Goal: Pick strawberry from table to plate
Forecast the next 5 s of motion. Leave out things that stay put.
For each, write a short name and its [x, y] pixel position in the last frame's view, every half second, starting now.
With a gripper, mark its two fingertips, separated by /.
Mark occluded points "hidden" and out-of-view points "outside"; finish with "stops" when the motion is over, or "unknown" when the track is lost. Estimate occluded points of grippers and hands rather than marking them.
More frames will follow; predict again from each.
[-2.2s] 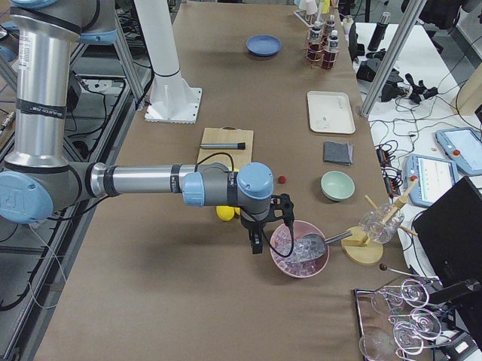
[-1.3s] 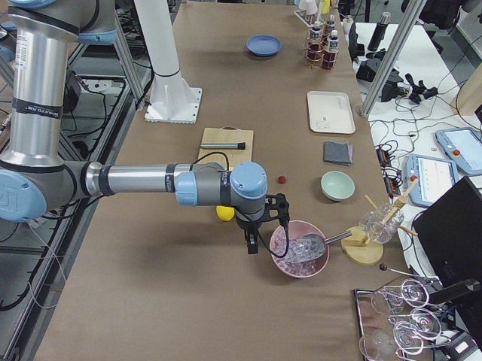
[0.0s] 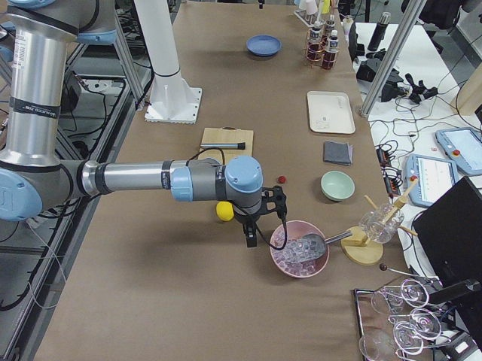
blue plate: [264, 45] [264, 45] [264, 45] [264, 46] [265, 47] [269, 63] [274, 78] [267, 92] [259, 105] [256, 110] [256, 111]
left gripper: [252, 247]/[252, 242] [252, 244]/[252, 239] [252, 242]/[252, 238] [251, 243]/[251, 238] [252, 241]/[252, 236] [265, 219]/[265, 215] [278, 198]/[279, 193] [282, 193]/[283, 187] [286, 190]/[285, 184] [286, 185]/[285, 179] [284, 178]/[283, 174]
right gripper: [261, 9]/[261, 7] [263, 24]/[263, 21] [265, 35]/[265, 32] [266, 37]/[266, 34] [266, 41]/[266, 38] [268, 54]/[268, 52] [271, 68]/[271, 66] [264, 81]/[264, 79] [257, 94]/[257, 92] [254, 99]/[254, 96] [255, 99]/[255, 96]

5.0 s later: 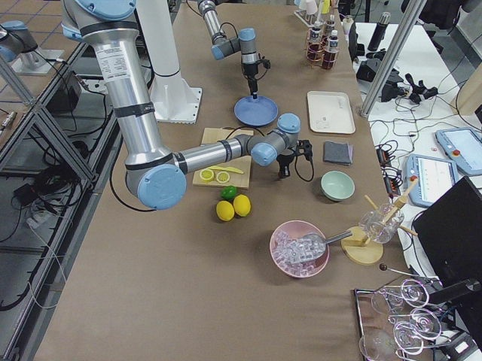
red strawberry: [282, 175] [265, 146] [247, 116] [245, 110] [248, 111] stops
left gripper: [284, 178]/[283, 174] [265, 148]/[266, 145] [247, 118]/[249, 116] [244, 112]/[246, 110] [246, 113]/[249, 111] [253, 121]/[255, 119] [274, 146]/[275, 143] [295, 171]/[295, 167] [300, 215]/[299, 211] [288, 264]/[287, 258] [282, 279]/[282, 273]
right gripper: [255, 99]/[255, 96] [264, 85]/[264, 82] [274, 72]/[274, 69] [276, 68]/[275, 64] [275, 66]/[275, 63] [275, 60]/[275, 57] [277, 40]/[277, 37] [279, 20]/[278, 18] [279, 10]/[279, 8] outside outside

